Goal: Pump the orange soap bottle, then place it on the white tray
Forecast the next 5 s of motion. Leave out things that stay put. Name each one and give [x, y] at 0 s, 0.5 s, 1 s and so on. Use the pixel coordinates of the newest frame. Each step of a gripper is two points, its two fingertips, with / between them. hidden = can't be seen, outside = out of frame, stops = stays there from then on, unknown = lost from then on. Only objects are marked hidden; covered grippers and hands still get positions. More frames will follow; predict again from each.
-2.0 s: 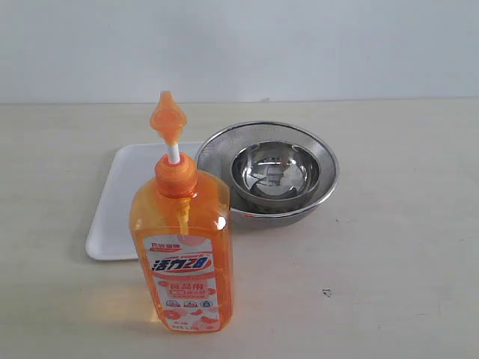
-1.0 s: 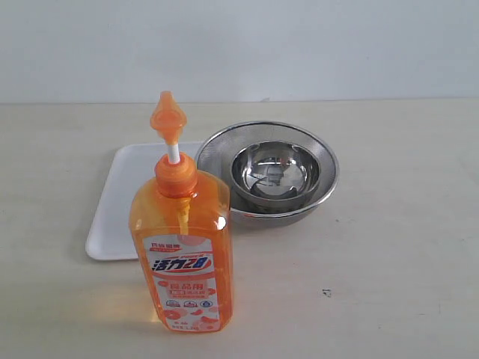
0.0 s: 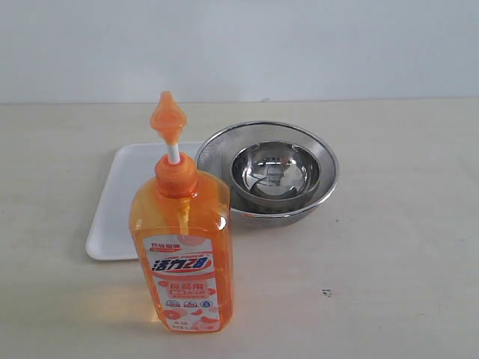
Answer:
orange soap pump bottle: [183, 232] [183, 232] [183, 232] [183, 232] [183, 232] [183, 232] [183, 232] [183, 232] [183, 231] [178, 225] [169, 225]
robot's right gripper: outside outside [339, 194]/[339, 194] [283, 250]/[283, 250] [294, 233]/[294, 233] [279, 220]/[279, 220] [278, 239]/[281, 204] [278, 249]/[283, 196] [219, 277]/[234, 209] [185, 248]/[205, 180] [157, 262]/[177, 196]

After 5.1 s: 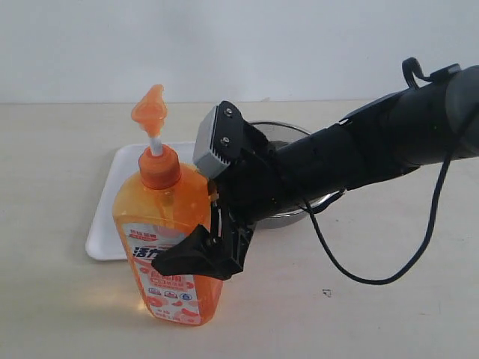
orange soap pump bottle: [168, 225] [167, 226] [165, 226] [176, 202] [205, 139] [267, 74] [354, 60] [395, 66] [393, 88] [386, 120] [377, 127]
robot's left gripper: outside outside outside outside outside outside outside [68, 78]/[72, 80] [221, 24]/[223, 26] [293, 34]/[295, 36] [314, 9]/[316, 11]
robot's right gripper: [155, 263]/[175, 196] [149, 260]/[170, 195] [151, 251]/[166, 202] [152, 255]/[165, 205] [173, 166]/[193, 113] [237, 83]/[274, 35] [341, 58]/[394, 32] [366, 54]/[421, 33] [365, 83]/[416, 63] [357, 111]/[404, 91] [348, 126]/[392, 106]

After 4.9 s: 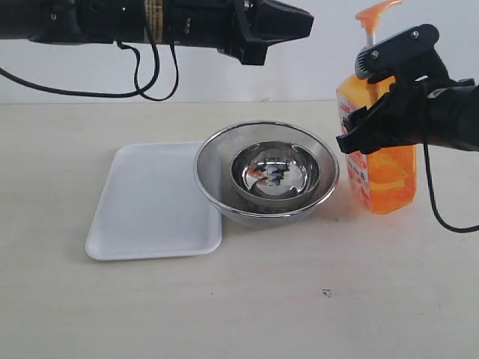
orange soap pump bottle: [378, 127] [373, 128] [370, 127] stops
robot's left gripper: [311, 21]/[313, 23] outside outside outside outside outside outside [368, 7]/[371, 9] outside outside outside
robot's right gripper: [350, 121]/[394, 99] [345, 125]/[388, 103] [342, 128]/[384, 104] stops

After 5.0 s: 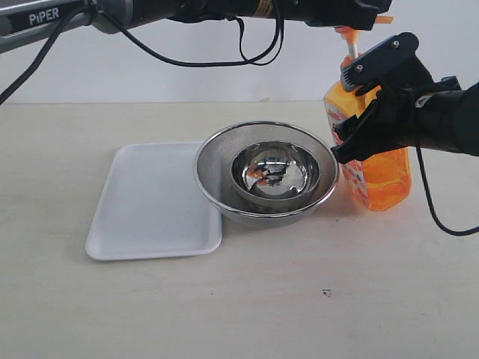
robot's left gripper: outside [401, 7]/[404, 8] [405, 9]/[408, 10] [407, 7]/[409, 8] [408, 7]/[410, 9] [408, 7]/[410, 9] [408, 7]/[410, 9] [403, 4]/[405, 5] [393, 15]/[396, 15] [381, 41]/[383, 42] outside

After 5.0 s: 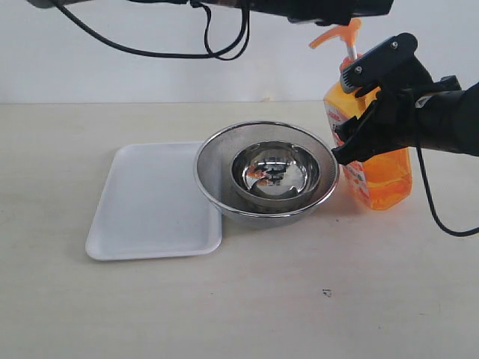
robot's left gripper: outside outside outside [347, 3]/[350, 4] [346, 13]/[349, 15] [345, 25]/[347, 27] [345, 29]/[347, 30] [345, 31]/[348, 33] [344, 36]/[346, 37] stops

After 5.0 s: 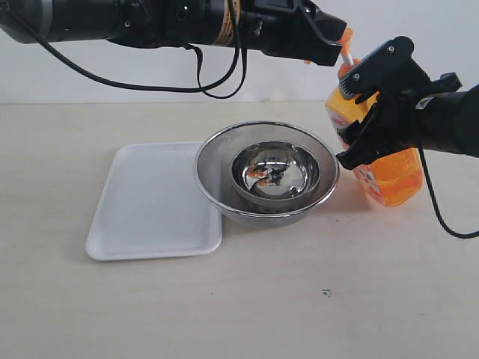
robot's left gripper: [342, 39]/[345, 41] [340, 34]/[343, 36] [331, 6]/[334, 8] [345, 2]/[348, 4] [353, 22]/[356, 24] [361, 27]/[363, 29] [357, 39]/[360, 40] [357, 38]/[360, 40] [354, 31]/[357, 33] outside outside

